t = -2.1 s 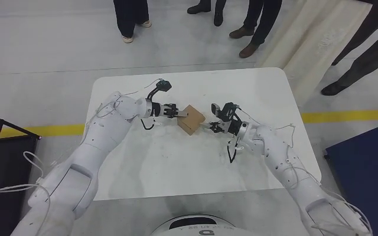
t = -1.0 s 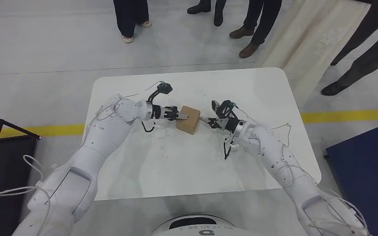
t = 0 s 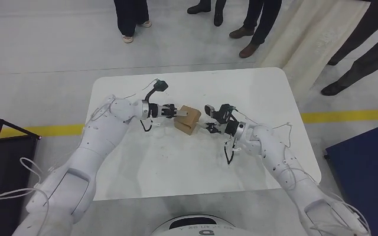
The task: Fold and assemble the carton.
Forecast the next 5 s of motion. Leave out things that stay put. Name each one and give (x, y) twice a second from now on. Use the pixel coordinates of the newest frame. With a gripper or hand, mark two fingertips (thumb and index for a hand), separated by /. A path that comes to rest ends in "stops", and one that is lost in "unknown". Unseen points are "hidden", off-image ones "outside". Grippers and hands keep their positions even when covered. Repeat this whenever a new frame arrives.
robot's left gripper: (173, 110)/(187, 114) (172, 105)/(181, 99) (179, 112)/(185, 103) (177, 110)/(183, 102) (175, 109)/(180, 100) (178, 114)/(181, 104) (178, 113)/(180, 103) (179, 115)/(181, 105) (180, 117)/(183, 108) (183, 117)/(187, 111) (183, 115)/(187, 109)
robot's right gripper: (195, 126)/(205, 107) (193, 123)/(202, 106) (191, 122)/(199, 107) (195, 125)/(202, 105) (195, 132)/(200, 109) (192, 128)/(197, 110) (194, 125)/(201, 107) (195, 130)/(203, 113) (189, 131)/(198, 111) (184, 129)/(193, 109) (182, 128)/(190, 109)

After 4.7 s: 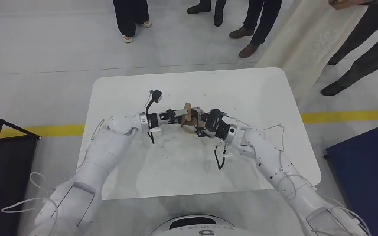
small brown cardboard carton: (192, 120) (194, 118) (199, 118) (199, 118) (202, 116) (203, 115) (201, 116) (198, 118) (195, 119) (192, 119) (191, 121)
human hand: (334, 2)/(337, 8) (333, 1)/(336, 5) (321, 2)/(319, 8) (319, 2)/(316, 8) stops
robot's left gripper: (183, 117)/(187, 111) (184, 114)/(187, 108) (181, 108)/(180, 102) (186, 116)/(185, 108) (191, 121)/(191, 113) (193, 120)/(192, 112) (190, 116)/(188, 108) (186, 114)/(185, 106) (186, 112)/(184, 104) (188, 109)/(186, 100) (182, 112)/(185, 103)
robot's right gripper: (183, 128)/(191, 110) (181, 128)/(189, 109) (189, 121)/(201, 102) (191, 122)/(206, 104) (188, 120)/(201, 105) (194, 112)/(196, 110) (195, 111)/(196, 110) (194, 117)/(206, 103) (210, 136)/(221, 112) (197, 146)/(204, 119) (195, 150)/(200, 123)

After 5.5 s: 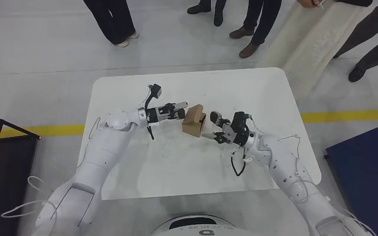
robot's left gripper: (184, 112)/(187, 104) (191, 112)/(192, 106) (188, 109)/(191, 105) (175, 119)/(182, 118) (181, 118)/(190, 118) (183, 118)/(191, 117) (184, 118)/(192, 118) (184, 119)/(192, 118) stops
robot's right gripper: (202, 136)/(211, 114) (202, 135)/(210, 117) (205, 129)/(212, 114) (203, 128)/(209, 114) (208, 120)/(213, 112) (204, 121)/(210, 112) (203, 121)/(209, 113) (202, 122)/(208, 114) (203, 122)/(210, 113) (205, 118)/(212, 110) (201, 120)/(213, 109)

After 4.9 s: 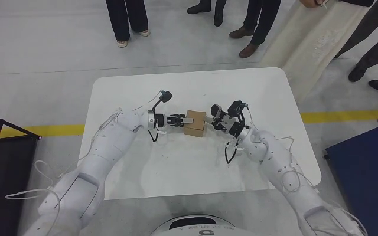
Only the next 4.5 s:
small brown cardboard carton: (195, 123) (196, 124) (196, 124) (193, 124) (190, 124) (192, 123) (190, 121) (189, 119) stops
human hand: (320, 2)/(317, 7) (319, 2)/(316, 7) (319, 2)/(316, 7) (320, 2)/(317, 7) (320, 2)/(317, 8) (319, 2)/(316, 7) (316, 2)/(313, 7) (316, 2)/(313, 6) (312, 2)/(309, 7) (309, 3)/(306, 8)
robot's left gripper: (185, 120)/(193, 120) (186, 119)/(194, 119) (164, 107)/(165, 103) (164, 120)/(165, 116) (170, 128)/(169, 122) (180, 128)/(181, 122) (181, 115)/(183, 109) (168, 106)/(168, 99) (147, 107)/(141, 100) (147, 107)/(138, 100)
robot's right gripper: (202, 118)/(212, 107) (203, 119)/(215, 105) (211, 116)/(211, 115) (202, 124)/(202, 124) (209, 116)/(209, 115) (204, 112)/(204, 112) (198, 120)/(198, 120) (206, 116)/(206, 116) (191, 114)/(191, 114) (197, 109)/(197, 109)

